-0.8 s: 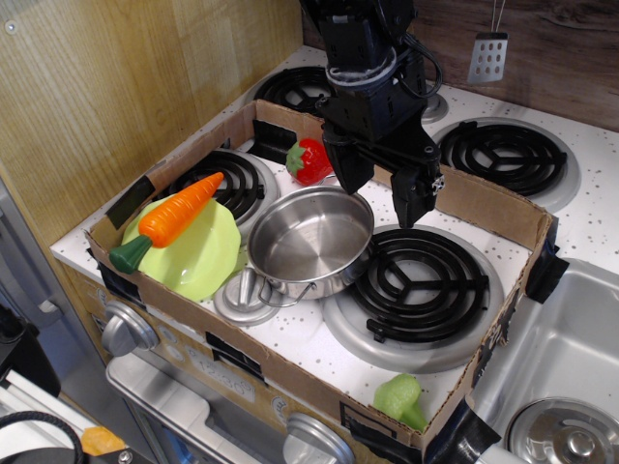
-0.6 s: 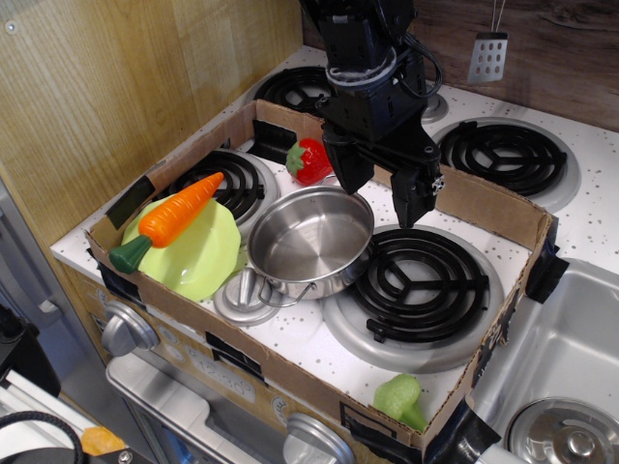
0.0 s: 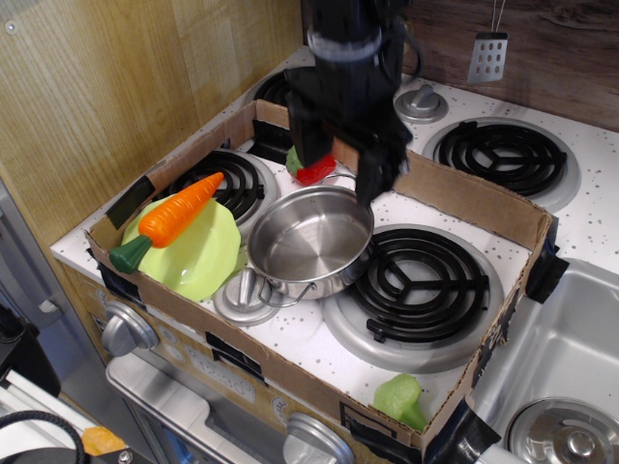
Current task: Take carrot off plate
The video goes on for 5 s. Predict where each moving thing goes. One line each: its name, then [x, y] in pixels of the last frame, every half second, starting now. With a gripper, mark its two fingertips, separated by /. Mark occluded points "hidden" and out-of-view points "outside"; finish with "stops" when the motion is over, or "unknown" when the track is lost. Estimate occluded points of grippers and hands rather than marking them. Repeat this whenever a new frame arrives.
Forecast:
orange toy carrot with green stem: [169, 218] [169, 218] [169, 218] [169, 218] [169, 218] [165, 215] [159, 209] [171, 173] [215, 124] [325, 120] [423, 153]
black robot gripper: [309, 167]/[366, 205] [258, 147]/[320, 185] [188, 181]/[249, 217] [147, 204]/[207, 236] [126, 221]/[185, 246] [121, 225]/[175, 248] [127, 220]/[173, 245] [138, 185]/[187, 209] [181, 142]/[234, 163] [291, 146]/[351, 153] [391, 185]/[454, 175]

